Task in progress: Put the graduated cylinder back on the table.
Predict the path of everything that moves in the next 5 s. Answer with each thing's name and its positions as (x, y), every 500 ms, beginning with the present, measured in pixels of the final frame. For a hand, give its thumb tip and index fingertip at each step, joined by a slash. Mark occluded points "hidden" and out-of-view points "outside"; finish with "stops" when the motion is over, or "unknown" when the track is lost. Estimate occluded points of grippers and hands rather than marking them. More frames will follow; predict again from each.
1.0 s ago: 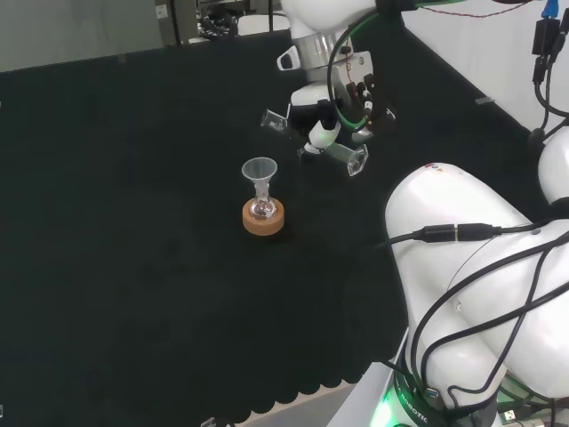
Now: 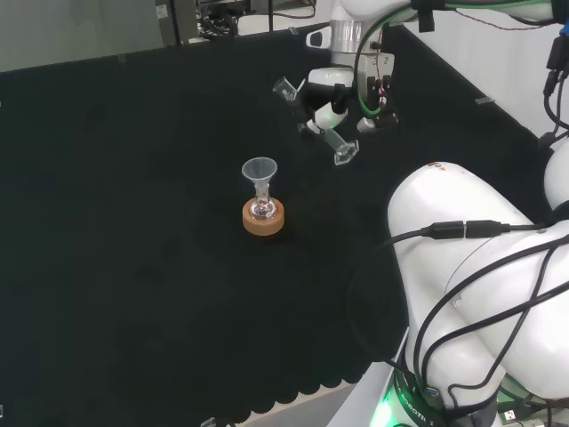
glass graduated cylinder: (315, 120) (308, 105) (316, 96) (318, 97) (316, 104) (311, 113) (308, 116) stops
white and black robot hand: (300, 127)/(295, 105) (293, 111)/(292, 91) (302, 101)/(303, 81) (305, 101)/(306, 83) (302, 107)/(304, 90) (297, 116)/(299, 100) (295, 119)/(296, 103) (295, 121)/(292, 105) (296, 120)/(292, 99) (295, 117)/(296, 83) (302, 108)/(309, 64)

